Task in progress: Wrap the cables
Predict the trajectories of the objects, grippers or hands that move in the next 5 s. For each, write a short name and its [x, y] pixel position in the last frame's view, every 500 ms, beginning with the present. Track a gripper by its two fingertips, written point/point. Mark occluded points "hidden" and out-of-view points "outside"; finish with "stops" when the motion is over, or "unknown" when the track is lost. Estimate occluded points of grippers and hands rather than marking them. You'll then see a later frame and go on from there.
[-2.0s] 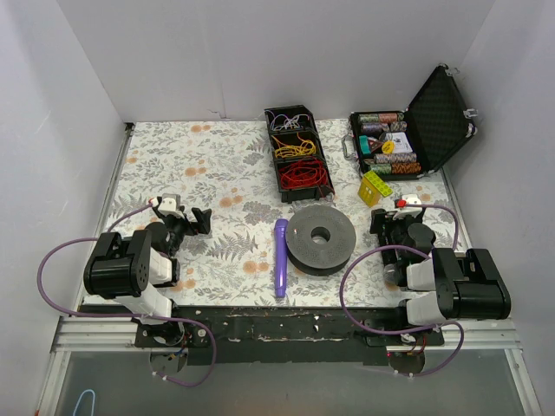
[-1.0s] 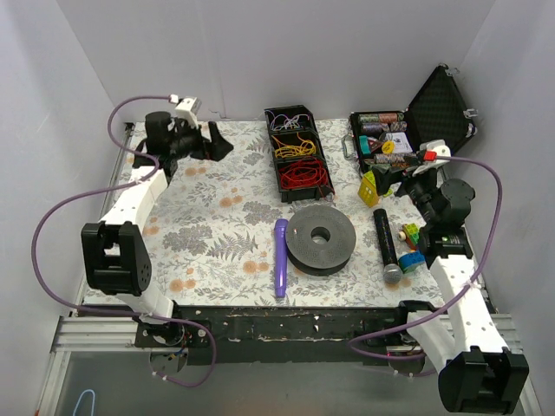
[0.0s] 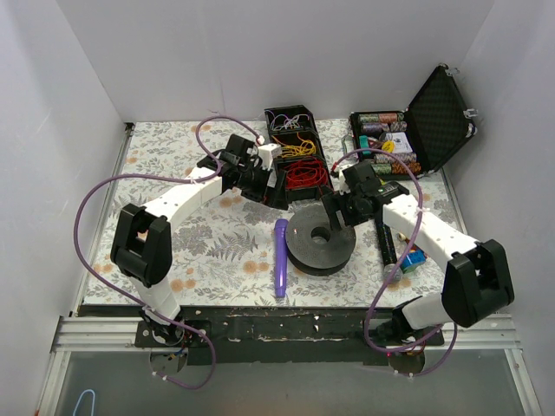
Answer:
thin red cable: [303, 174] [303, 174] [303, 174] [303, 174] [303, 174] [303, 174] [302, 167] [304, 119] [315, 62] [310, 63] [301, 77]
robot's left gripper: [266, 200]/[288, 208] [261, 203]/[284, 210] [265, 226]/[284, 236] [269, 204]/[290, 213] [261, 197]/[284, 209] [252, 193]/[275, 206] [248, 191]/[272, 204] [259, 159]/[282, 175] [274, 121]/[295, 143] [290, 122]/[304, 144] [300, 125]/[301, 126]
robot's right gripper: [333, 228]/[358, 218] [325, 231]/[348, 222] [330, 230]/[353, 221] [319, 202]/[341, 188] [301, 184]/[311, 174] [292, 185]/[299, 176] [291, 175]/[291, 175] [305, 92]/[305, 92] [341, 16]/[341, 16] [325, 30]/[325, 30] [321, 35]/[321, 35]

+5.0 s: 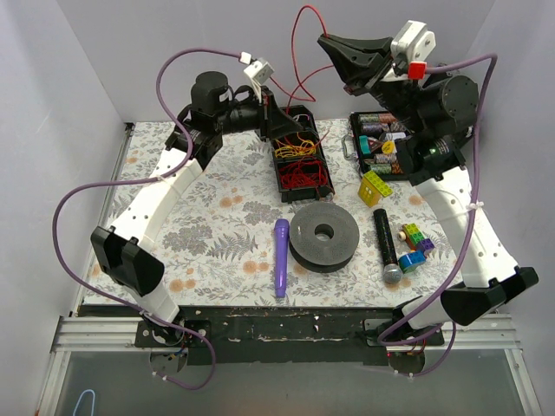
thin red cable: [301, 78] [308, 129] [280, 164] [284, 154] [284, 154] [281, 188] [279, 197] [279, 198] [279, 197] [263, 189] [259, 190]
robot's left gripper: [301, 126]/[301, 127] [291, 150]/[292, 150] [283, 140]/[284, 140] [283, 137]/[284, 137] [275, 135]/[276, 135] [254, 155]/[270, 178] [295, 178]/[294, 199] [301, 186]/[298, 204] [296, 192]/[296, 195] [258, 150]/[259, 151] [244, 157]/[246, 157]
robot's right gripper: [322, 35]/[322, 35] [345, 103]/[360, 100] [322, 160]/[336, 147] [283, 173]/[288, 155] [294, 162]/[294, 162] [300, 181]/[300, 181] [289, 199]/[289, 199] [294, 199]/[294, 199] [297, 199]/[298, 195] [308, 177]/[315, 161] [307, 189]/[325, 183]

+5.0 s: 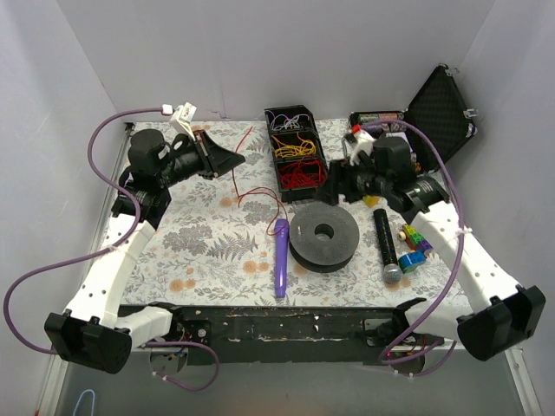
dark grey spool: [323, 237] [323, 237] [323, 237] [322, 237] [340, 221] [295, 225] [256, 230] [272, 228] [307, 226] [293, 233] [290, 241]
thin red cable: [258, 190] [256, 190] [255, 190] [255, 190] [254, 189] [224, 174] [199, 161] [202, 167] [207, 173] [228, 205] [235, 222]
purple toy microphone: [280, 257] [280, 257] [280, 257] [280, 257] [280, 257] [280, 257] [281, 257] [295, 257] [345, 253] [367, 255] [367, 255]
robot's left gripper: [243, 157]/[244, 157] [239, 156]/[240, 156] [236, 155]/[237, 155] [236, 155]/[237, 155] [234, 153]/[235, 153] [192, 85]/[194, 86] [166, 85]/[169, 85] [166, 89]/[168, 89] [180, 98]/[182, 98] [237, 177]/[238, 178] [260, 226]/[260, 228]
robot's right gripper: [315, 195]/[333, 190] [349, 238]/[368, 244] [350, 238]/[359, 242] [348, 238]/[350, 239] [361, 219]/[361, 219] [336, 185]/[336, 185] [261, 230]/[261, 230] [277, 226]/[277, 226] [307, 223]/[307, 223] [309, 245]/[309, 245] [307, 250]/[307, 246]

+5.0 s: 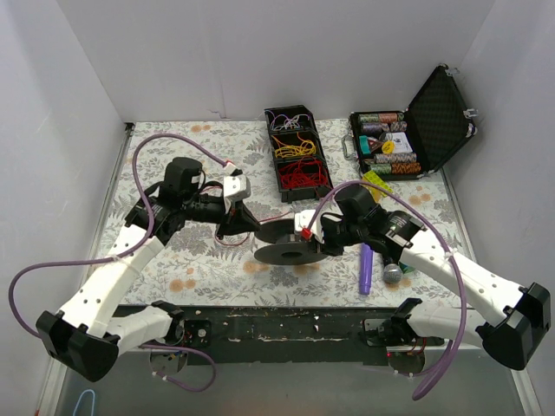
thin red cable: [236, 224] [240, 227] [242, 225] [243, 224] [243, 224] [244, 223] [247, 222] [254, 223] stops
robot's left gripper: [260, 227]/[261, 229] [266, 233]/[266, 235] [268, 222]/[268, 224] [268, 223]/[269, 225] [269, 222]/[269, 224] [271, 222]/[271, 224] [274, 208]/[275, 234] [293, 198]/[295, 223] [301, 209]/[302, 231] [297, 209]/[299, 231] [285, 202]/[288, 221]
robot's right gripper: [307, 250]/[307, 244] [305, 246]/[305, 230] [302, 206]/[310, 183] [292, 218]/[292, 205] [291, 219]/[291, 219] [293, 222]/[294, 213] [303, 219]/[303, 219] [310, 234]/[310, 234] stops

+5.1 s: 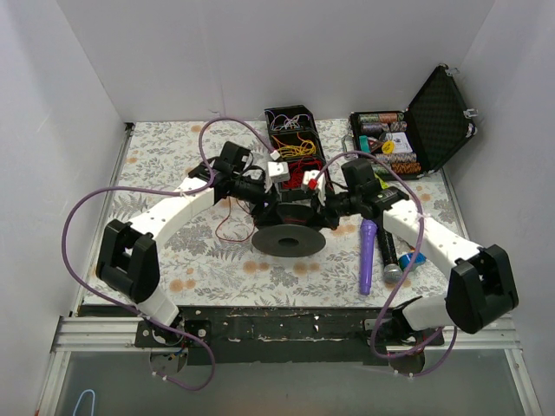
dark grey spool: [289, 230] [285, 232] [284, 232] [282, 234] [280, 235] [278, 236] [276, 235] [266, 239] [259, 244] stops
thin red cable: [253, 220] [247, 225] [245, 227] [246, 229] [246, 230] [245, 231] [244, 230] [243, 232] [241, 236] stops
robot's left gripper: [282, 207]/[285, 224] [265, 215]/[275, 229] [265, 211]/[278, 226] [274, 211]/[283, 227] [275, 215]/[282, 228] [274, 219]/[278, 231] [275, 219]/[275, 221] [268, 222]/[269, 224] [255, 230]/[256, 232] stops
robot's right gripper: [305, 223]/[305, 223] [285, 215]/[285, 215] [284, 218]/[284, 218] [288, 216]/[288, 216] [289, 222]/[289, 222] [285, 221]/[285, 221] [284, 221]/[284, 221] [277, 224]/[277, 224] [264, 229]/[264, 229] stops

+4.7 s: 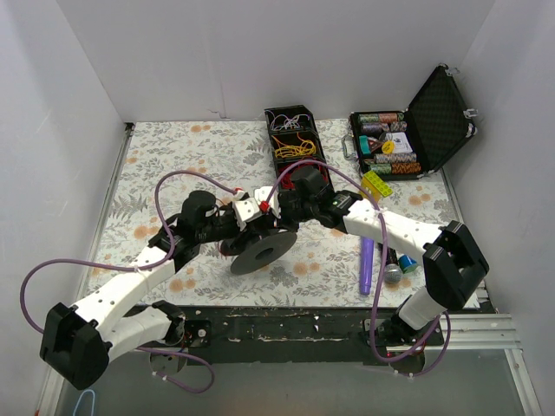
dark grey spool: [258, 244] [259, 244] [255, 242] [251, 237] [243, 223] [238, 179] [233, 121] [225, 99] [227, 102] [227, 105] [229, 126]
thin red cable: [238, 237] [239, 237] [236, 236] [229, 235] [219, 229] [214, 211] [210, 184] [206, 170] [206, 174] [213, 174] [257, 152]
robot's left gripper: [257, 228]/[260, 236] [258, 229]/[258, 231] [255, 226]/[256, 228] [254, 224]/[255, 225] [235, 208]/[237, 209] [228, 167]/[230, 168] [218, 100]/[220, 101] [210, 83]/[212, 84] [211, 85]/[214, 86] [212, 84]/[215, 85] [215, 107]/[218, 108]
robot's right gripper: [265, 226]/[265, 226] [266, 227]/[266, 227] [275, 229]/[277, 217] [268, 195]/[275, 177] [275, 188]/[286, 172] [274, 199]/[287, 179] [252, 206]/[264, 183] [234, 203]/[248, 189] [220, 186]/[235, 182] [225, 200]/[225, 200] [283, 164]/[283, 164]

